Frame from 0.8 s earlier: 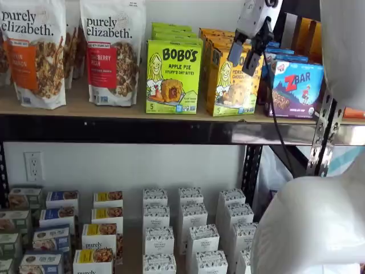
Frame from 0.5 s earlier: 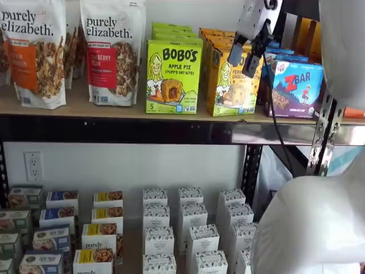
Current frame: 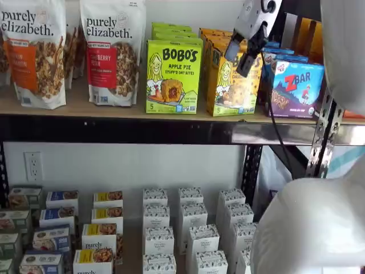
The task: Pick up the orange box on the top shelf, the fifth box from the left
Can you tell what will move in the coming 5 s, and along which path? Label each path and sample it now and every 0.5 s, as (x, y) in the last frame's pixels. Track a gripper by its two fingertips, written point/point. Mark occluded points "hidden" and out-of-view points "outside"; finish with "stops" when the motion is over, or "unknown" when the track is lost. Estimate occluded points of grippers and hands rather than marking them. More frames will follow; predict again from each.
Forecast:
robot gripper: (229, 59)/(242, 75) (226, 42)/(235, 63) (230, 43)/(238, 65) (234, 44)/(241, 66) (238, 46)/(244, 68) (240, 49)/(248, 71) (241, 52)/(249, 74) (241, 54)/(250, 77) (240, 55)/(248, 79) stops

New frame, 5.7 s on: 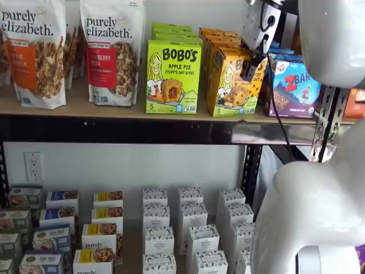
orange Bobo's peanut butter chocolate chip box: (237, 82) (237, 82) (237, 82) (236, 82) (237, 81) (237, 81) (237, 81) (237, 81) (240, 81) (248, 88) (254, 96)
robot gripper: (240, 57)/(247, 80) (240, 58)/(246, 81) (240, 58)/(246, 80) (240, 59)/(245, 79) (240, 65)/(244, 79) (240, 67)/(243, 78) (240, 67)/(243, 78) (241, 67)/(244, 78) (244, 68)/(247, 79) (251, 72)/(255, 84) (256, 79)/(260, 91)

